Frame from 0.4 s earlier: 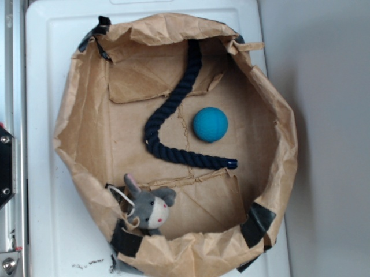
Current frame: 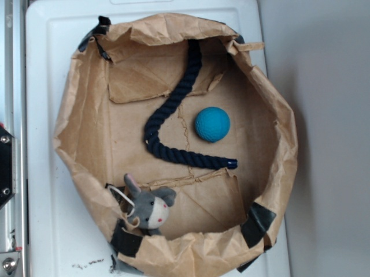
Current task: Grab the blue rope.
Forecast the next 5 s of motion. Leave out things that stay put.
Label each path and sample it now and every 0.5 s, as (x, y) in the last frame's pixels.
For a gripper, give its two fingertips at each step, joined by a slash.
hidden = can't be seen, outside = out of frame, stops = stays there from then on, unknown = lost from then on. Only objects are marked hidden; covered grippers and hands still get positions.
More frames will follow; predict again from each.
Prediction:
black robot gripper: outside outside outside (138, 203)/(107, 159) (157, 177)/(128, 131) (163, 166)/(133, 118) (165, 161)/(135, 114) (169, 152)/(140, 107) (173, 143)/(145, 101) (178, 140)/(149, 99) (183, 138)/(155, 97)

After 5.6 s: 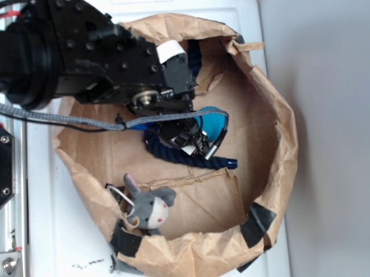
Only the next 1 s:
black robot gripper: (185, 138)/(157, 97) (189, 132)/(166, 102) (185, 124)/(174, 111)

